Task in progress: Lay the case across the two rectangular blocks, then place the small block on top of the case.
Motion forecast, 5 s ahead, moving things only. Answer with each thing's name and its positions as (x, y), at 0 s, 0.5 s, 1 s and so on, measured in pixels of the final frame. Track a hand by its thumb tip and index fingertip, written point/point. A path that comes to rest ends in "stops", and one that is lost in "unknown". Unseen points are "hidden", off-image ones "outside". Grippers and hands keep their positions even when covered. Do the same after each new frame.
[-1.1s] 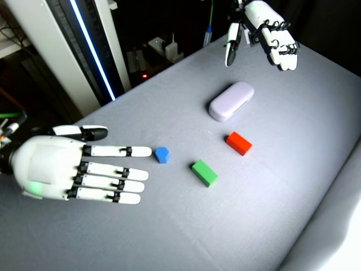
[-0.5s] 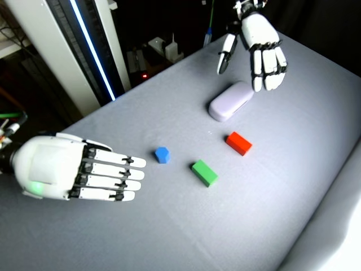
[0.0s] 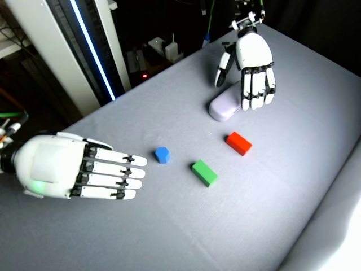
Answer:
lavender glasses case: (231, 101) (231, 100) (228, 115) (225, 133) (223, 148) (222, 151) stops
left robot hand: (112, 150)/(147, 161) (112, 150)/(146, 161) (113, 149)/(146, 163) (113, 149)/(146, 163) (114, 149)/(147, 163) (117, 148)/(151, 161) (126, 145)/(161, 156) (135, 142)/(171, 150) (141, 143)/(172, 150) (147, 146)/(170, 150) (152, 149)/(168, 151)
right robot hand: (217, 86)/(245, 110) (227, 88)/(245, 106) (225, 101)/(245, 121) (223, 117)/(243, 139) (220, 130)/(240, 155) (220, 124)/(243, 145) (223, 106)/(256, 119) (226, 88)/(269, 93) (225, 82)/(269, 86) (222, 80)/(266, 82) (219, 77)/(263, 79)

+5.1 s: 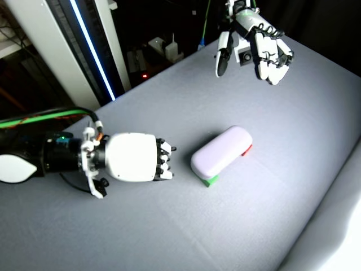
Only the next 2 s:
left robot hand: (153, 150)/(168, 151) (183, 138)/(201, 138) (209, 144)/(225, 145) (213, 150)/(233, 152) (212, 150)/(243, 152)

